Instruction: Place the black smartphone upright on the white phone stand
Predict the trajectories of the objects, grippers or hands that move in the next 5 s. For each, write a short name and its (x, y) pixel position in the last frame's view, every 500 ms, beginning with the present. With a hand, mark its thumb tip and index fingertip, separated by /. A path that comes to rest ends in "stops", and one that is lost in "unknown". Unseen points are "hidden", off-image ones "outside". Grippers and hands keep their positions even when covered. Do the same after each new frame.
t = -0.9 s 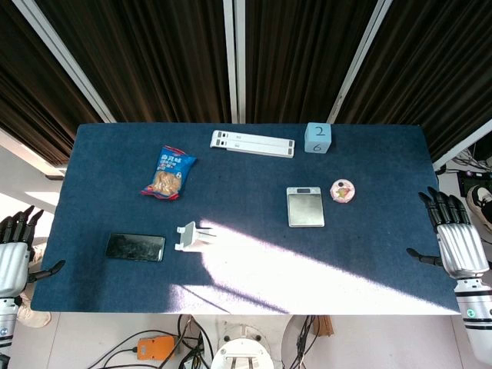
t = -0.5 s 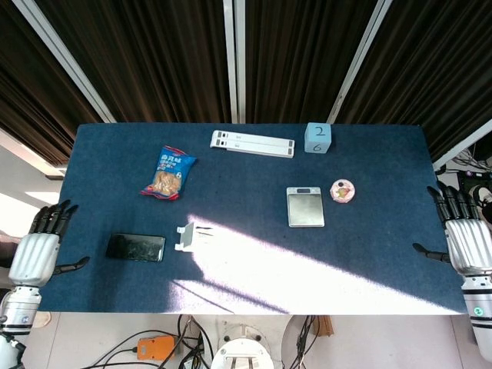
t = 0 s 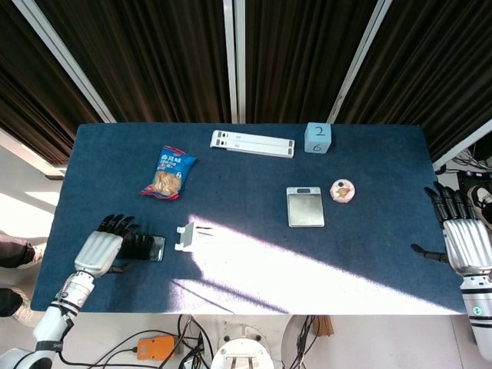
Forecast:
black smartphone: (135, 247) (135, 247) (136, 246) (143, 242) (143, 232) (168, 224) (189, 225) (192, 227) (192, 230) stops
left robot hand: (128, 268)/(139, 225) (137, 265)/(144, 231) (145, 262)/(151, 232) (151, 258)/(156, 228) (152, 247)/(153, 216) (173, 239)/(175, 206) (192, 239)/(195, 205) (196, 241)/(197, 208) (195, 243)/(197, 211) (195, 245)/(196, 213) (189, 246)/(189, 207)
right robot hand: (411, 245)/(425, 188) (411, 246)/(426, 188) (414, 247)/(429, 189) (415, 247)/(429, 191) (417, 246)/(432, 188) (421, 248)/(438, 190) (425, 251)/(443, 193) stops

